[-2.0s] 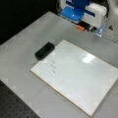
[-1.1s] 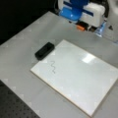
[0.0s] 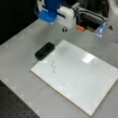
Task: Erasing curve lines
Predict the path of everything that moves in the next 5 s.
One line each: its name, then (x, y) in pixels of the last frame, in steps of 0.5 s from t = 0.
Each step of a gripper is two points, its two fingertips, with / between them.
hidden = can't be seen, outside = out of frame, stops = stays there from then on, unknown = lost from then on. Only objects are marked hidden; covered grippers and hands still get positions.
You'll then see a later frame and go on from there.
gripper: (52, 24)/(63, 31) (42, 25)/(54, 32) (37, 27)/(49, 34) (35, 32)/(46, 39) (35, 34)/(47, 40) (38, 36)/(49, 42) (39, 40)/(50, 46) (39, 45)/(49, 51) (38, 45)/(48, 51) (38, 45)/(49, 51) (39, 46)/(49, 52)

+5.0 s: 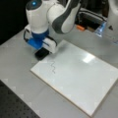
black whiteboard eraser: (45, 51) (45, 51) (45, 51) (45, 51) (45, 51) (45, 47) (46, 50) (46, 51) (48, 53) (49, 54) (50, 55)
gripper: (39, 46)/(49, 52) (41, 47)/(51, 53) (41, 47)/(51, 53) (42, 48)/(49, 52) (43, 48)/(49, 52) (44, 44)/(49, 48) (45, 47)/(49, 52) (46, 47)/(49, 53) (48, 49)/(50, 55) (49, 50)/(51, 56) (50, 51)/(52, 56)

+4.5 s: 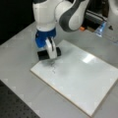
black whiteboard eraser: (49, 54) (50, 55) (51, 56) (51, 56) (52, 57) (52, 57) (55, 60) (57, 64) (60, 68) (61, 71) (58, 75)
gripper: (49, 50)/(51, 56) (50, 51)/(52, 56) (51, 51)/(52, 57) (52, 53)/(53, 59) (52, 54)/(53, 59) (53, 54)/(54, 59) (55, 57)/(56, 62) (57, 60)/(58, 65) (61, 65)/(62, 70) (61, 68)/(63, 73) (59, 72)/(60, 77)

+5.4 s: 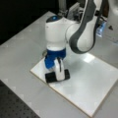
black whiteboard eraser: (58, 76) (55, 70) (50, 55) (46, 48) (42, 43) (41, 47) (41, 52) (42, 53) (42, 53) (44, 54) (44, 54)
gripper: (58, 73)/(59, 79) (56, 67)/(57, 73) (50, 52)/(51, 57) (46, 43)/(50, 49) (41, 40)/(48, 43) (38, 44)/(45, 47) (39, 49)/(46, 52) (40, 50)/(46, 53) (40, 50)/(46, 53) (41, 50)/(47, 53) (39, 48)/(49, 53)

